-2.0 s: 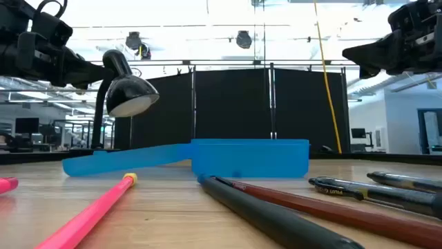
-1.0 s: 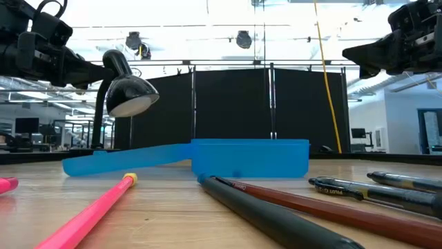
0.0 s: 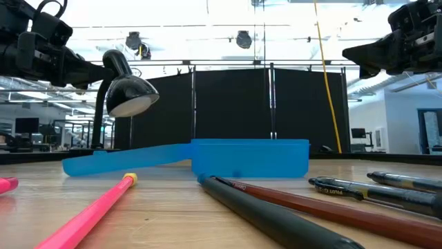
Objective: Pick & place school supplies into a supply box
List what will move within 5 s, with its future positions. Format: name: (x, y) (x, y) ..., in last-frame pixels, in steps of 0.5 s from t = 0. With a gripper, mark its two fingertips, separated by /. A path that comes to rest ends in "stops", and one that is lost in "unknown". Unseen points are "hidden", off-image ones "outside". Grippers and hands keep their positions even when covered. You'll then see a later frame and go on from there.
robot's left gripper: (113, 74)/(112, 73) (113, 74)/(112, 73) (113, 74)/(112, 73) (113, 74)/(112, 73) (113, 74)/(112, 73) (113, 74)/(112, 73) (114, 66)/(113, 65) (114, 68)/(113, 66) (111, 56)/(110, 53) (93, 64)/(93, 62) (10, 34)/(12, 31)
robot's right gripper: (343, 59)/(343, 59) (343, 59)/(343, 59) (343, 59)/(343, 59) (343, 59)/(343, 59) (343, 59)/(343, 59) (343, 59)/(343, 59) (343, 57)/(343, 57) (343, 54)/(343, 54) (343, 55)/(343, 55) (343, 50)/(343, 50) (344, 41)/(344, 41)

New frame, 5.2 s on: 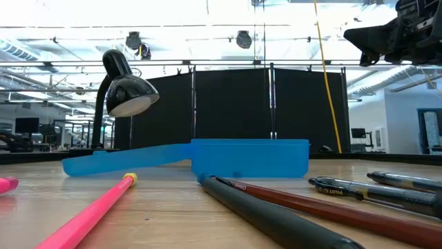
robot's right gripper: (344, 41)/(344, 41) (344, 42)/(344, 42) (344, 45)/(344, 45) (344, 47)/(344, 47) stops

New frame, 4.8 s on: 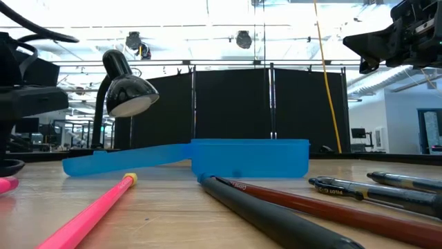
black scissors: (7, 167) (8, 148) (127, 59) (212, 90) (233, 122) (233, 133) hidden hidden hidden hidden hidden
robot's left gripper: outside outside (141, 70)/(147, 67) (233, 94)/(239, 91) (228, 128)/(235, 126) (225, 134)/(231, 133) (224, 157)/(231, 157) (226, 164)/(236, 163) (220, 159)/(245, 157) (227, 91)/(249, 84) outside
robot's right gripper: (344, 48)/(344, 48) (343, 50)/(343, 50) (343, 50)/(343, 50) (343, 49)/(343, 49) (343, 50)/(343, 50) (343, 51)/(343, 51) (343, 53)/(343, 53) (343, 53)/(343, 53) (344, 52)/(344, 52) (346, 51)/(346, 51) (364, 38)/(364, 38)

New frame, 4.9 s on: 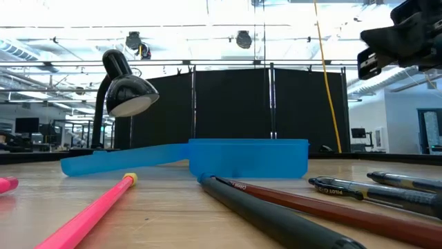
black gel pen: (413, 183) (413, 183) (413, 183) (413, 183) (413, 183) (413, 183) (413, 183) (413, 183) (413, 183) (394, 183) (348, 157)
robot's left gripper: outside outside (135, 51)/(135, 51) (131, 79)/(131, 78) (130, 90)/(130, 90) (131, 92)/(131, 92) (134, 90)/(134, 90) (136, 85)/(136, 85) (136, 85)/(136, 85) (135, 88)/(135, 88) (134, 92)/(135, 92)
robot's right gripper: (362, 40)/(362, 40) (364, 42)/(364, 42) (357, 41)/(357, 41) (319, 15)/(319, 15) outside outside (387, 53)/(405, 60) (399, 95)/(440, 105) outside outside outside

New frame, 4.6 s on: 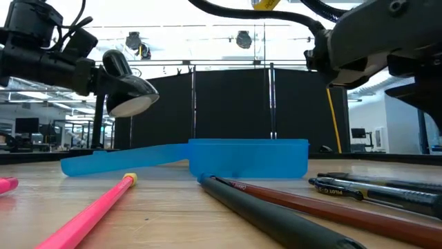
black gel pen: (389, 183) (337, 151) (285, 119) (233, 87) (239, 136) hidden hidden hidden hidden hidden hidden
robot's left gripper: (135, 89)/(135, 89) (134, 92)/(135, 92) (134, 92)/(135, 92) (134, 93)/(134, 92) (134, 93)/(134, 92) (134, 93)/(134, 92) (134, 93)/(134, 92) (134, 94)/(134, 93) (133, 95)/(133, 95) (126, 55)/(125, 54) (122, 75)/(122, 75)
robot's right gripper: outside outside (298, 42)/(301, 44) (234, 97)/(237, 99) (243, 148)/(246, 149) (250, 172)/(253, 173) (238, 151)/(257, 158) (223, 57)/(234, 69) (268, 59)/(269, 60) (311, 65)/(311, 65) (340, 50)/(340, 50)

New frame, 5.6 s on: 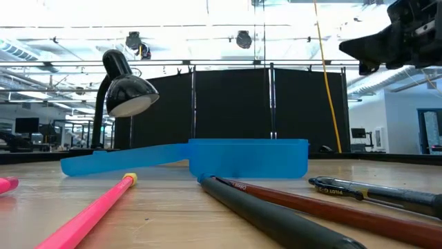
yellow marker: hidden hidden hidden hidden hidden hidden (156, 34) (227, 75) (216, 121) (224, 150) hidden
robot's left gripper: outside outside outside outside outside outside (165, 41)/(168, 38) (226, 80)/(228, 78) (217, 123)/(219, 122) (227, 151)/(229, 149) (224, 156)/(234, 150)
robot's right gripper: (340, 64)/(340, 64) (340, 53)/(340, 53) (340, 54)/(340, 54) (340, 57)/(340, 57) (340, 57)/(340, 57) (340, 58)/(340, 58) (340, 58)/(340, 58) (344, 58)/(344, 58) (344, 59)/(344, 59) (344, 55)/(344, 55) (344, 55)/(344, 55)

